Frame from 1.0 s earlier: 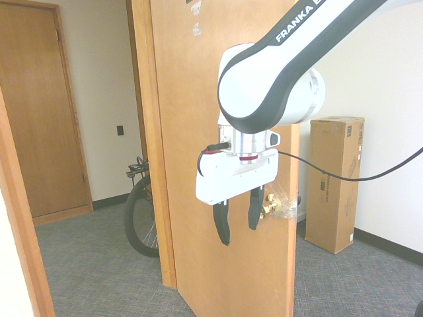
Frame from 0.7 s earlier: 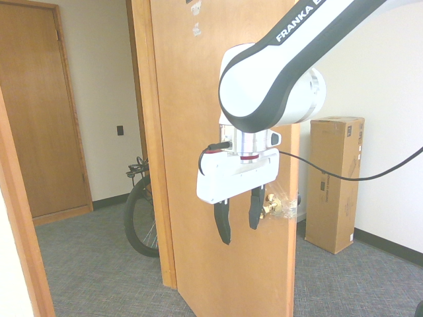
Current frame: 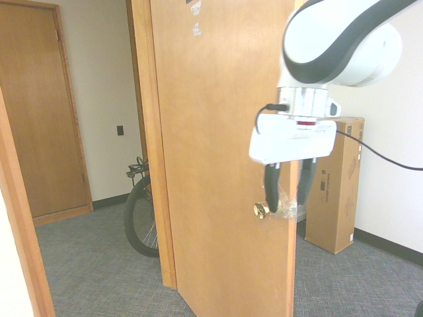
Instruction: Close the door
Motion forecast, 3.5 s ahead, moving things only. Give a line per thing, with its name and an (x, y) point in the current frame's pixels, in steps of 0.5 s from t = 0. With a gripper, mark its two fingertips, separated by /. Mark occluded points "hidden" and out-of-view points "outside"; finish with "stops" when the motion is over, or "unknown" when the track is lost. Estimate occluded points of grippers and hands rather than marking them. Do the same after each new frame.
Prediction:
wooden door with brass knob: (229, 153) (229, 153) (229, 153) (229, 153) (228, 153) (197, 157) (140, 162) (106, 165)
robot gripper: (273, 212)/(301, 204) (325, 195)/(348, 192) (378, 168)/(403, 168) (338, 168)/(362, 171) (302, 165)/(323, 172) (231, 172)/(253, 179) (120, 187)/(154, 189) (17, 193)/(65, 189)

